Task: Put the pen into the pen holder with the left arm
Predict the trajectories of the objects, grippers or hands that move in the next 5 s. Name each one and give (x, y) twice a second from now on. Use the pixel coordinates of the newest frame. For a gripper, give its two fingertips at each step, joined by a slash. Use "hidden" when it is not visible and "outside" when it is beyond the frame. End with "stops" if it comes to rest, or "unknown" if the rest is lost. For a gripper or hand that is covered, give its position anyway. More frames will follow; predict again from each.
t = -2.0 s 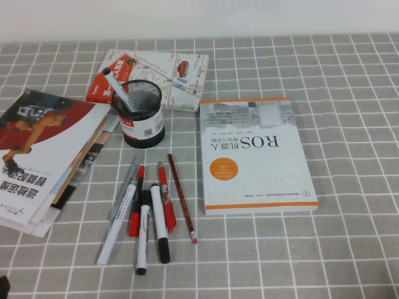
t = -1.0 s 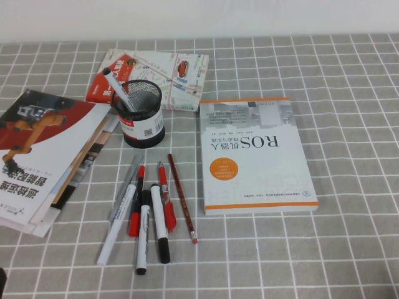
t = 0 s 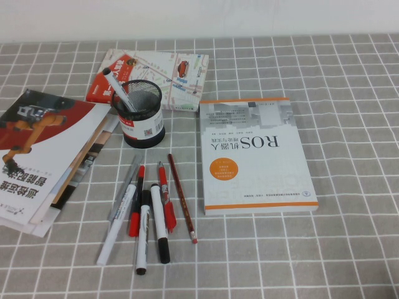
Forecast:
translucent gray pen: (124, 188) (124, 188) (124, 188) (124, 188) (124, 188) (123, 188) (123, 187) (122, 186) (117, 186) (108, 175) (109, 104)
black robot gripper: outside outside (81, 197)/(100, 182) (96, 190)/(114, 175) (120, 179)/(137, 163) (127, 177)/(144, 161) (129, 179)/(147, 163) (127, 181)/(145, 166) (121, 183)/(132, 173) (114, 172)/(122, 164) (110, 104)/(117, 98)

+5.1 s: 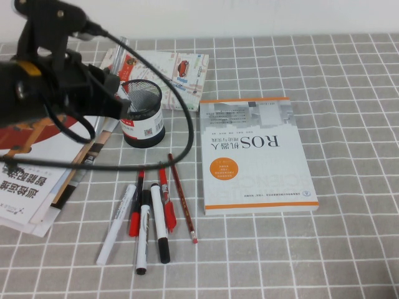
translucent gray pen: (110, 87) (111, 69) (124, 66) (127, 84) (129, 103) stops
white marker with black ends: (127, 102) (127, 102) (127, 102) hidden hidden hidden (144, 116) stops
black robot gripper: (110, 88)/(117, 82) (109, 69)/(118, 62) (120, 66)/(129, 60) (119, 75)/(132, 70) (107, 79)/(126, 73) (64, 86)/(78, 75) (39, 90)/(49, 76) outside outside outside outside

